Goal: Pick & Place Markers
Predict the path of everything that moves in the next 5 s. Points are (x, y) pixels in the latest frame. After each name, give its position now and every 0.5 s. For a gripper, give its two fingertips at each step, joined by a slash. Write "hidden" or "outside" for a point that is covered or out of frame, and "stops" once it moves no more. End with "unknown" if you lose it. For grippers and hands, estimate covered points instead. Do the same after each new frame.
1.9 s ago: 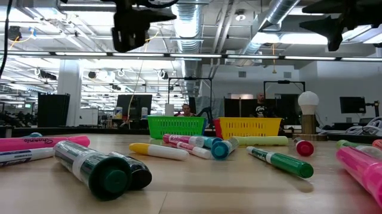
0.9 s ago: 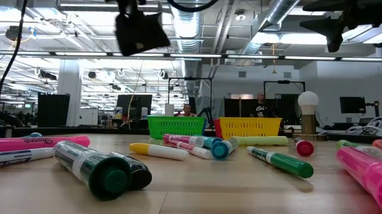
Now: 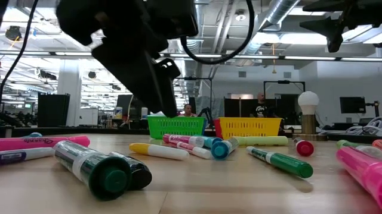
robot's left gripper: (173, 118)/(156, 111) (160, 139)/(141, 138) (156, 148)/(138, 150) (163, 148)/(145, 151) (167, 146)/(139, 152) (171, 158)/(145, 165) (174, 158)/(149, 164) (171, 159)/(153, 163) (160, 152)/(155, 152) (153, 96)/(151, 92) (197, 40)/(198, 35)
robot's right gripper: (302, 12)/(299, 24) (302, 13)/(299, 25) (302, 13)/(299, 25) (302, 13)/(299, 25) (302, 13)/(299, 25) (302, 13)/(299, 25) (302, 13)/(299, 25) (302, 13)/(299, 25) (302, 13)/(299, 25) (302, 13)/(299, 25) (302, 3)/(299, 16)

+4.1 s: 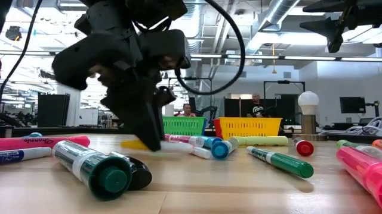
white marker with yellow cap: (157, 146) hidden hidden hidden hidden hidden hidden hidden (227, 0) stops
robot's left gripper: (157, 145)/(154, 145) (158, 81)/(157, 78) (210, 23)/(211, 18) outside outside outside outside outside outside outside (218, 6)/outside
robot's right gripper: (302, 13)/(299, 25) (302, 11)/(299, 23) outside/(297, 14) outside/(270, 7) outside/(242, 10) outside outside/(217, 0) outside/(211, 0) outside outside outside

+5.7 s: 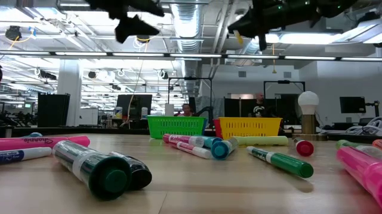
white marker with yellow cap: (236, 32) (233, 53) (221, 80) (232, 105) hidden hidden hidden hidden hidden hidden hidden
robot's left gripper: (158, 34)/(161, 17) (136, 51)/(138, 36) (131, 58)/(133, 44) (132, 57)/(133, 43) (132, 57)/(133, 43) (132, 56)/(133, 44) (132, 56)/(133, 43) (133, 54)/(134, 41) (133, 54)/(134, 41) (133, 52)/(134, 39) (134, 51)/(135, 37)
robot's right gripper: (229, 30)/(229, 31) (224, 53)/(224, 54) (212, 81)/(213, 82) (223, 109)/(224, 109) (229, 117)/(229, 117) (226, 86)/(227, 86) (238, 13)/(238, 14) outside outside outside outside

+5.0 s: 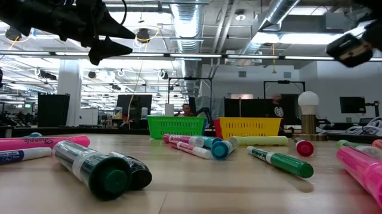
white marker with pink cap: hidden hidden hidden hidden hidden hidden (381, 156) hidden hidden (361, 43) (312, 6)
marker with light green cap: (360, 149) (360, 149) (360, 149) (360, 149) (360, 149) (358, 149) (347, 149) (352, 149) (367, 150) (360, 150) (347, 149)
robot's right gripper: outside outside outside outside outside/(381, 141) outside outside outside outside (365, 45)/(362, 46) (311, 8)/(309, 10)

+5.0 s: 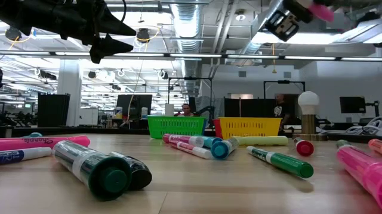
white marker with pink cap: (312, 6) (279, 27) (246, 48) (240, 86) (236, 108) hidden hidden hidden hidden hidden hidden
marker with light green cap: (347, 149) (346, 149) (344, 149) (359, 149) stops
robot's left gripper: (135, 48)/(136, 34) (135, 47)/(136, 33) (135, 45)/(136, 31) (136, 44)/(137, 29) (136, 42)/(137, 28) (136, 40)/(137, 25) (136, 39)/(137, 24) stops
robot's right gripper: (311, 8)/(309, 10) (250, 36)/(249, 37) (241, 46)/(241, 47) (235, 87)/(236, 87) (238, 116)/(239, 116) (241, 129)/(241, 129) (240, 129)/(241, 129) (242, 130)/(242, 129) (244, 130)/(244, 130) (240, 119)/(240, 119) (237, 105)/(237, 105)

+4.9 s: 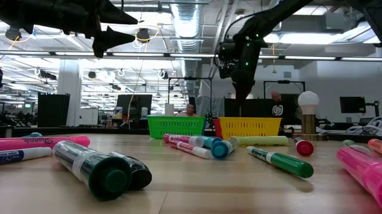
robot's left gripper: (137, 38)/(137, 22) (137, 35)/(138, 20) (137, 32)/(138, 16) (138, 26)/(136, 7) (138, 24)/(136, 5) (160, 13)/outside (170, 35)/(168, 10) (170, 38)/(169, 13) (168, 35)/(166, 8) (173, 25)/outside (148, 34)/(143, 1)
robot's right gripper: (237, 107)/(237, 107) (234, 87)/(234, 88) (242, 33)/(242, 35) (274, 6)/(273, 9) (289, 9)/(287, 13) (287, 3)/(285, 8) (290, 4)/(287, 9) (290, 4)/(287, 9) (291, 4)/(288, 9) outside/(292, 4) (299, 1)/(294, 7)

